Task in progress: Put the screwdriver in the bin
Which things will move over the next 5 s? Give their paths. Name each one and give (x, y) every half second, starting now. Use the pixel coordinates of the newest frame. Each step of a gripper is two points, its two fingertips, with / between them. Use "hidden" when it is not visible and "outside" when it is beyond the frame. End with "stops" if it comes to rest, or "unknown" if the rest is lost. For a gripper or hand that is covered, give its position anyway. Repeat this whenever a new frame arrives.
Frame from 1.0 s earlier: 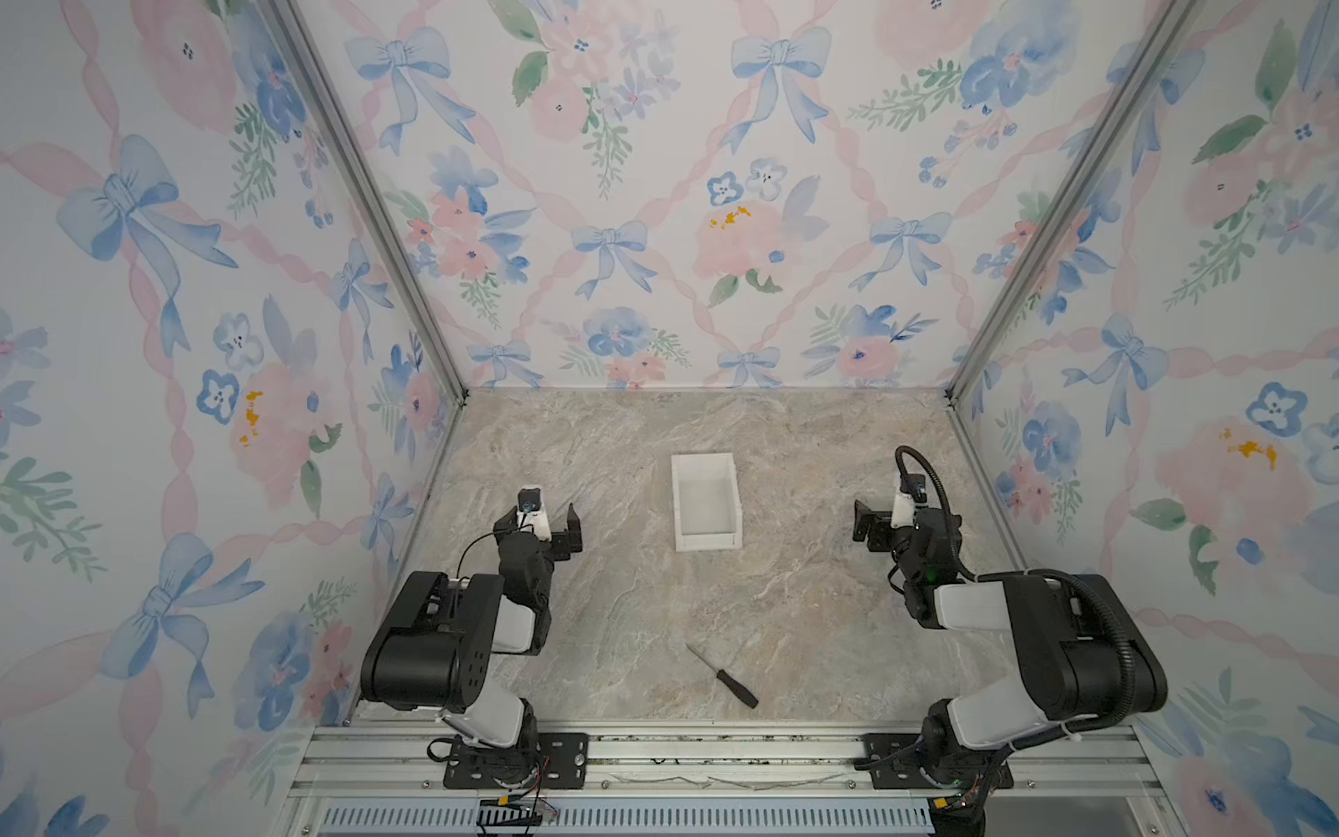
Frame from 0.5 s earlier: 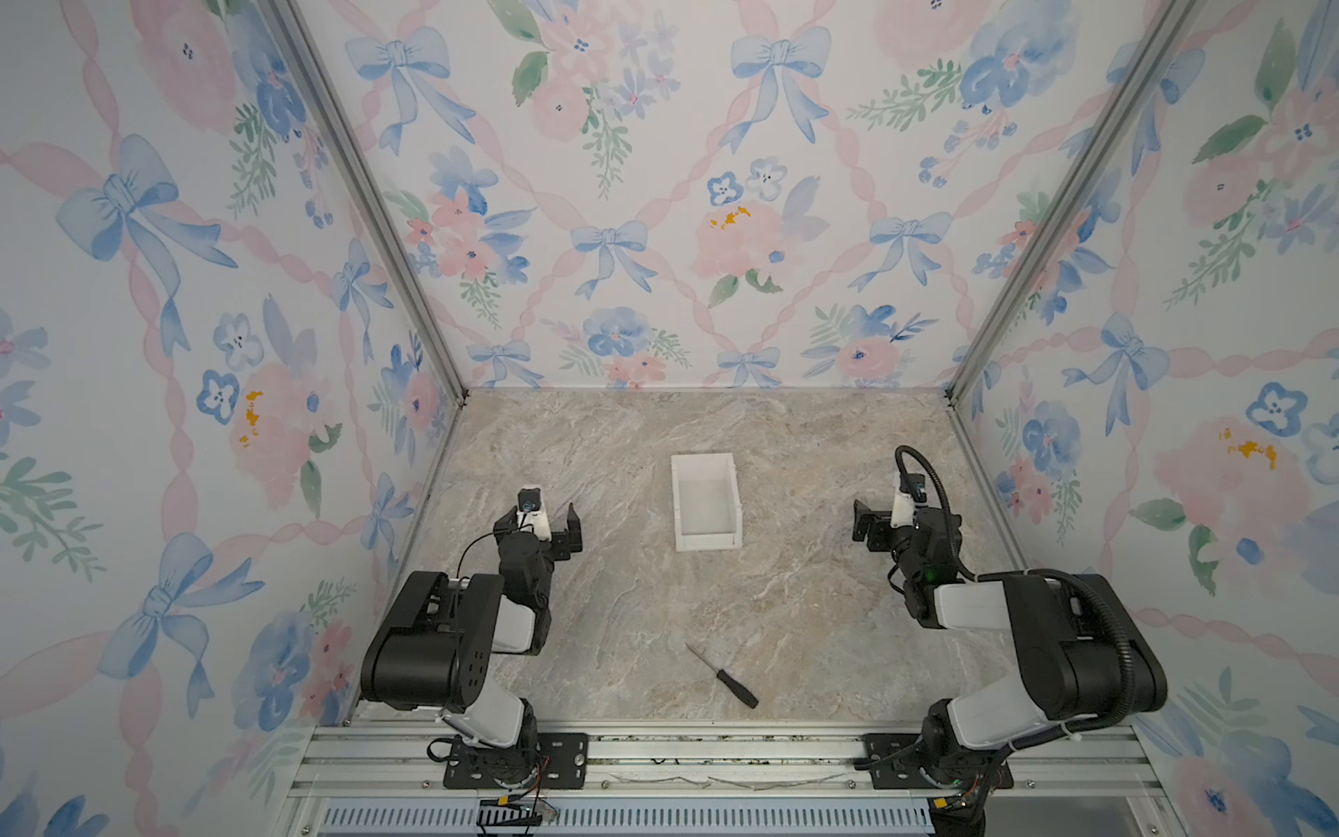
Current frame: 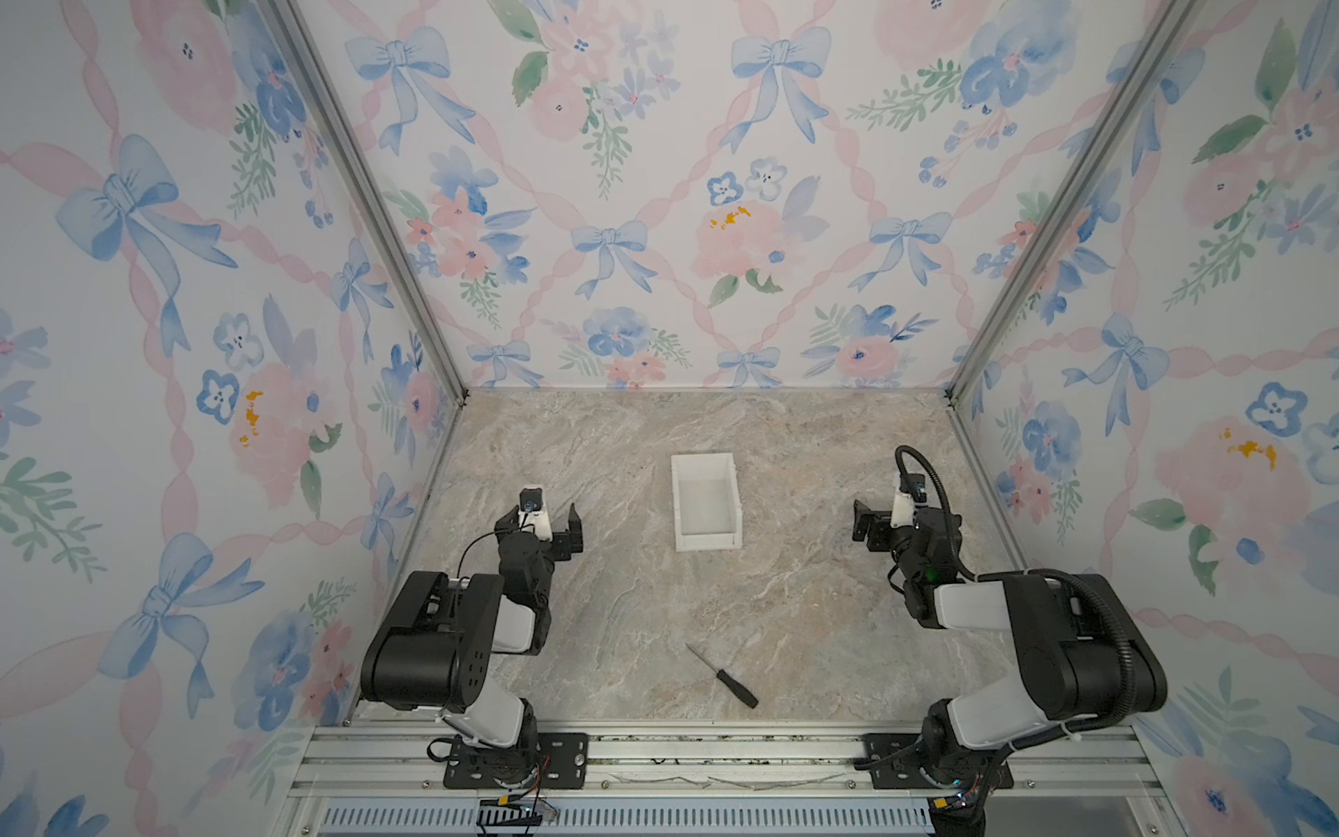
black-handled screwdriver: (724, 676) (724, 676) (724, 676) (724, 676) (724, 676) hidden hidden hidden (745, 554) (719, 520) (707, 506)
left gripper: (519, 506)/(573, 504) (523, 483)/(575, 481) (536, 456)/(580, 454) (565, 498)/(600, 508) (578, 504)/(611, 519) (580, 502)/(613, 517) (580, 500)/(613, 514) (582, 493)/(613, 507) stops
right gripper: (856, 500)/(908, 500) (862, 488)/(912, 488) (818, 456)/(858, 452) (743, 655)/(766, 636) (726, 695)/(755, 676) (728, 693)/(745, 682) (731, 690)/(744, 681) (746, 666)/(758, 659) (749, 577)/(762, 571) (721, 539)/(733, 535) (707, 522)/(719, 518)

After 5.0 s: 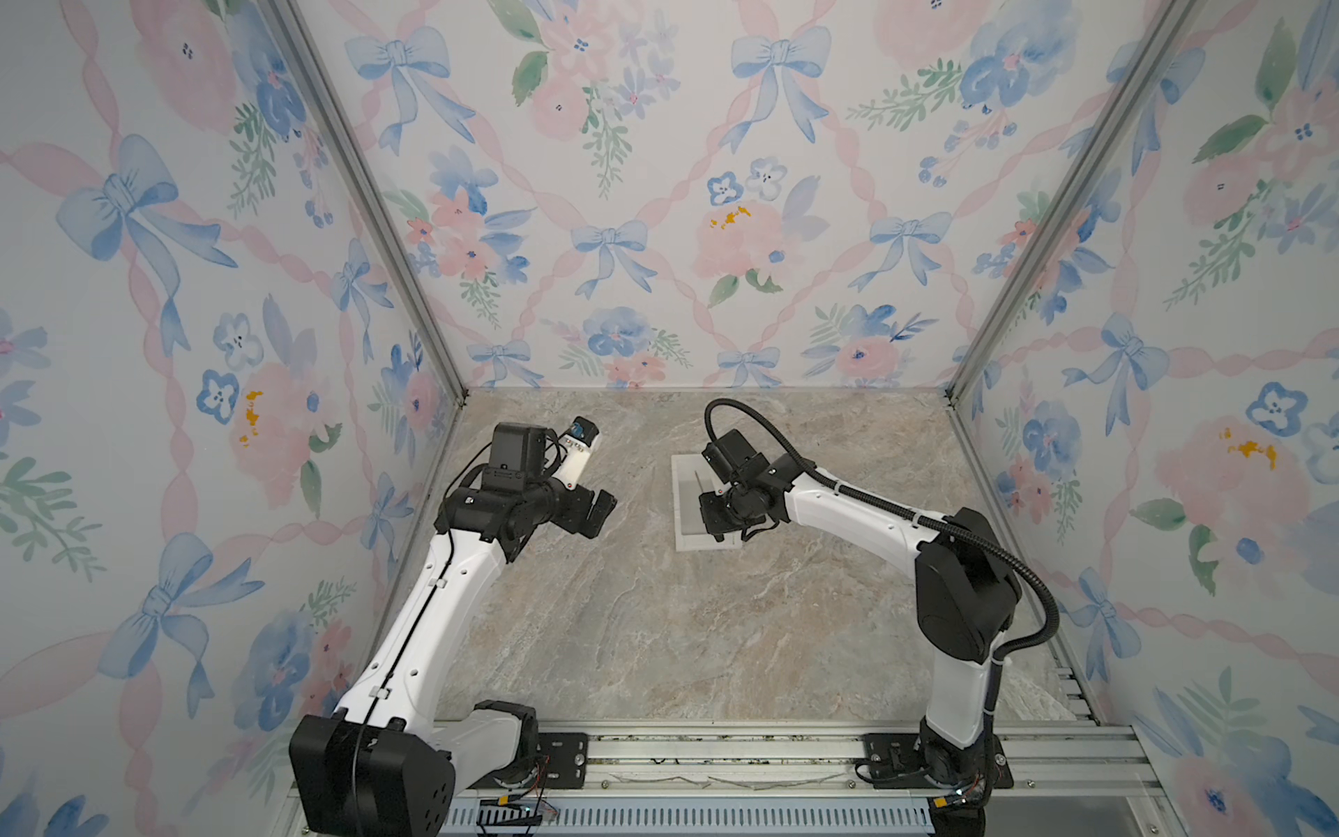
left gripper: (582, 485)/(615, 498) (582, 485)/(615, 498) (582, 485)/(615, 498) (582, 485)/(615, 498) (582, 485)/(615, 500) (580, 489)/(613, 502) (554, 496)/(595, 500) (521, 508)/(571, 506) (509, 507)/(563, 501) stops
right gripper: (707, 523)/(720, 519) (702, 518)/(715, 513) (700, 519)/(715, 514) (697, 521)/(719, 513) (698, 495)/(723, 486) (757, 488)/(784, 477) (814, 482)/(847, 475) (847, 493)/(891, 491) (883, 500)/(931, 503) (867, 498)/(918, 498) (862, 496)/(913, 496)

